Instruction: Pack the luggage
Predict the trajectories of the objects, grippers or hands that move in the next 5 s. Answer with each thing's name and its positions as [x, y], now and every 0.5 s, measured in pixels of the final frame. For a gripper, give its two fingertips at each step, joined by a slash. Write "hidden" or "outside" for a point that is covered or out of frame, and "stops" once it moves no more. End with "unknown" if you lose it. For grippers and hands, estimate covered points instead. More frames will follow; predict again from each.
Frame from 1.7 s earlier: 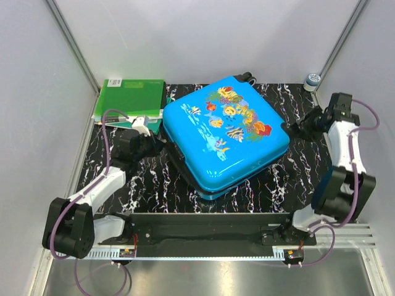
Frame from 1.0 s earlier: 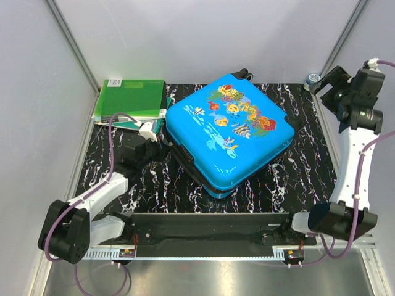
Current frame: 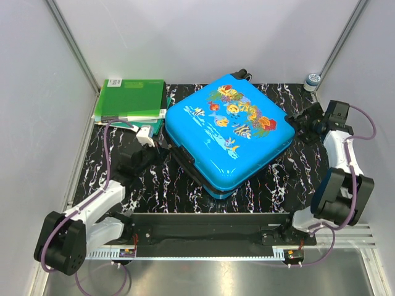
left gripper: [170, 149]/[169, 146] [172, 151]/[170, 148] [173, 153]/[172, 150] [175, 155]/[173, 152] [171, 158]/[165, 149] [167, 157]/[161, 146] [164, 155]/[160, 146] [163, 155]/[160, 146] [166, 156]/[163, 150] [170, 157]/[169, 154] [171, 155]/[170, 153]
right gripper: [291, 120]/[299, 134] [290, 108]/[299, 122] [289, 95]/[299, 110] [289, 82]/[299, 97] [192, 153]/[204, 163] [167, 175]/[184, 187] [164, 179]/[182, 191] [163, 180]/[182, 191] [173, 173]/[187, 182] [186, 166]/[194, 171] [191, 169]/[199, 174]

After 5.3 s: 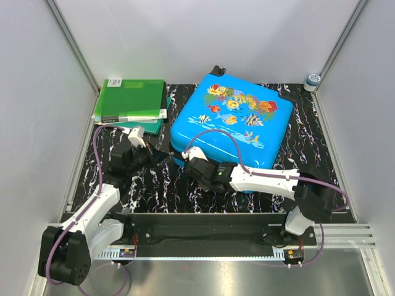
blue fish-print suitcase: [231, 131] [234, 132] [237, 132] [239, 133] [238, 133] [234, 135] [230, 137] [226, 138] [226, 138] [226, 137] [226, 134]
left gripper: [171, 155]/[170, 153] [174, 155]/[173, 152] [176, 153]/[175, 150] [175, 152]/[175, 149] [174, 153]/[173, 150] [162, 153]/[164, 147] [151, 153]/[155, 144] [146, 149]/[152, 138] [157, 137]/[163, 127] [166, 131]/[170, 121] [168, 140]/[171, 130]
right gripper: [196, 171]/[204, 175] [202, 173]/[210, 177] [206, 173]/[214, 177] [208, 173]/[216, 177] [206, 173]/[214, 177] [230, 149]/[239, 155] [255, 123]/[266, 132] [275, 112]/[287, 125] [282, 133]/[296, 152] [289, 141]/[301, 162] [294, 120]/[297, 136]

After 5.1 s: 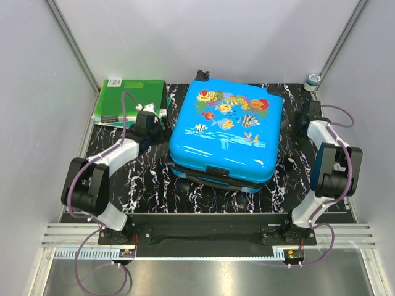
blue fish-print suitcase: [226, 134] [236, 129] [237, 129] [237, 129] [237, 128] [238, 125] [238, 123] [239, 120] stops
left gripper: [169, 141]/[171, 131] [186, 169]/[186, 158] [171, 148]/[177, 138] [169, 119]/[173, 110] [169, 106]/[171, 98] [169, 107]/[171, 98] [169, 107]/[170, 99] [161, 99]/[166, 92] [168, 96]/[174, 88] [180, 97]/[187, 86] [181, 95]/[187, 86]
right gripper: [295, 117]/[296, 133] [286, 96]/[293, 115] [308, 98]/[319, 117] [307, 129]/[319, 146] [304, 142]/[316, 160] [301, 139]/[314, 159] [299, 137]/[312, 159] [299, 130]/[313, 148] [301, 127]/[313, 143] [300, 128]/[310, 143] [278, 141]/[289, 153]

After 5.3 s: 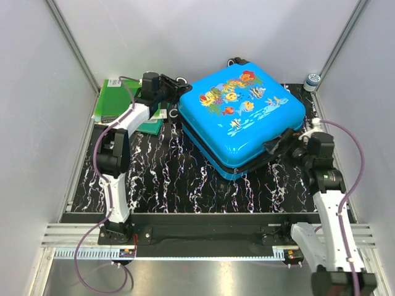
right gripper: [267, 148]/[278, 158] [238, 166]/[246, 174] [233, 173]/[240, 179] [234, 176]/[238, 180] [234, 176]/[238, 179] [234, 176]/[237, 177] [231, 174]/[234, 178] [225, 172]/[229, 180] [228, 173]/[229, 187] [231, 173]/[230, 182] [233, 174]/[236, 176]

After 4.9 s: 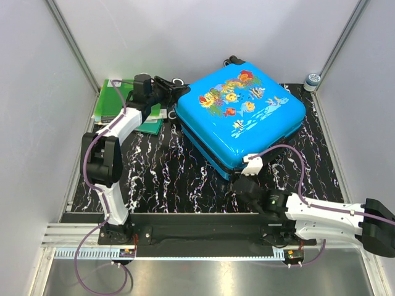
left gripper: [178, 96]/[185, 87] [178, 96]/[185, 87] [178, 96]/[184, 87] [177, 95]/[183, 86] [175, 93]/[182, 85] [175, 92]/[182, 83] [176, 93]/[183, 85] [177, 94]/[184, 86] [177, 95]/[184, 86] [179, 101]/[185, 92] [182, 106]/[187, 97]
right gripper: [233, 174]/[236, 176] [232, 174]/[235, 176] [229, 174]/[232, 175] [217, 171]/[220, 173] [204, 169]/[207, 171] [195, 166]/[198, 168] [207, 170]/[209, 180] [230, 171]/[231, 185] [244, 167]/[248, 177] [264, 155]/[271, 161] [275, 147]/[284, 155]

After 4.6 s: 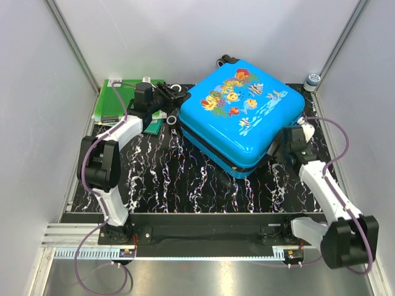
right gripper: [270, 151]/[277, 157] [277, 145]/[286, 154] [267, 153]/[271, 165] [248, 165]/[246, 180] [244, 163]/[242, 174] [245, 164]/[243, 173] [249, 163]/[251, 166] [248, 162]/[251, 164] [237, 159]/[240, 161] [222, 152]/[225, 154] [207, 145]/[210, 147]

